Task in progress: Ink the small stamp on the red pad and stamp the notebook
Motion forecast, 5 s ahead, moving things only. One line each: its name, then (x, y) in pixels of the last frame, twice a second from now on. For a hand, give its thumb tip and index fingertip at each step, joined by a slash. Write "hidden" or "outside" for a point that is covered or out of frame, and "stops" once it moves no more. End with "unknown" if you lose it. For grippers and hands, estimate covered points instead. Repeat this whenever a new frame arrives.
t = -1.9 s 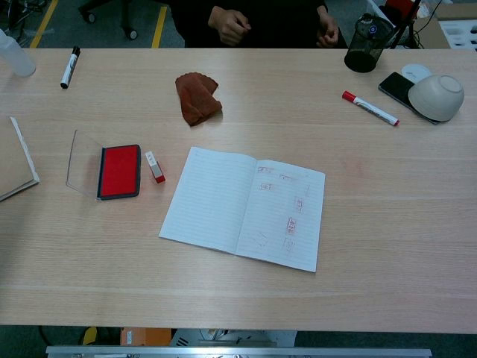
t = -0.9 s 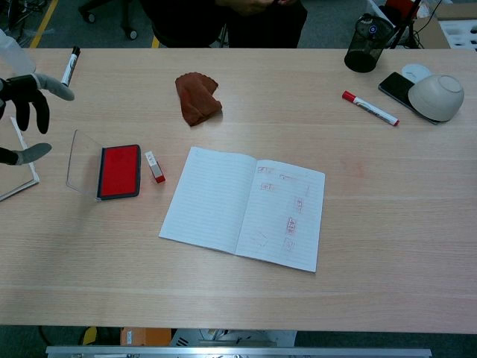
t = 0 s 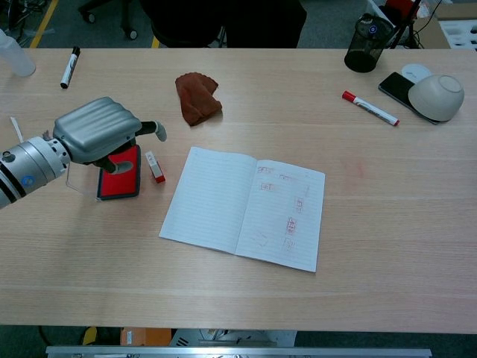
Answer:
silver robot hand: (131, 165)/(163, 139) (139, 170)/(166, 149) (145, 169)/(168, 150) (154, 169)/(176, 149) (154, 169)/(172, 153) (154, 169)/(168, 157) (152, 170)/(166, 158) (152, 170)/(167, 160) stops

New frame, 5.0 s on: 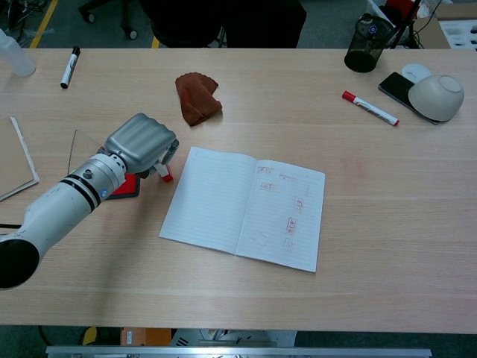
small white and red stamp: (162, 168) (171, 167) (167, 163) (137, 160) (116, 163) (122, 163) (131, 159) (166, 184) (179, 203) (182, 211) (182, 211)
silver robot hand: (154, 169)/(164, 163) (162, 168)/(173, 162) (157, 164)/(169, 158) (126, 160)/(139, 154) (106, 164)/(119, 158) (114, 165)/(126, 160) (121, 160)/(134, 154) (155, 184)/(169, 178) (169, 203)/(183, 197) (172, 212)/(186, 206) (172, 212)/(186, 206)

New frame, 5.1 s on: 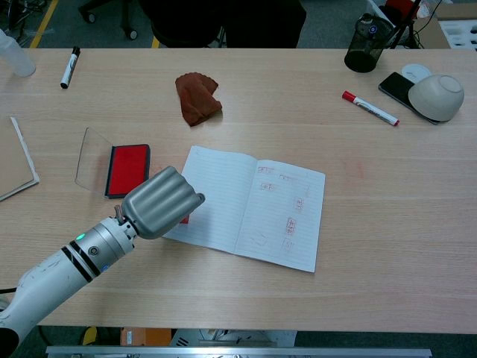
small white and red stamp: (182, 211) (182, 209) (186, 189) (192, 188) (192, 190) (193, 189) (201, 176) (202, 172) stops
silver robot hand: (172, 212)/(186, 206) (172, 209)/(186, 203) (177, 189)/(190, 183) (182, 188)/(195, 183) (183, 190)/(196, 185) (183, 189)/(198, 183) (192, 176)/(206, 170) (192, 172)/(206, 167) stops

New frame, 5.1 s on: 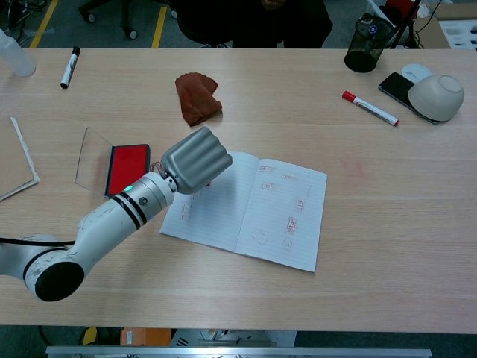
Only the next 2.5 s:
small white and red stamp: (204, 173) (180, 154) (171, 161) stops
silver robot hand: (195, 173)/(209, 168) (170, 154)/(183, 148) (161, 161)/(175, 155) (158, 161)/(175, 152) (154, 158)/(182, 139) (150, 153)/(186, 125)

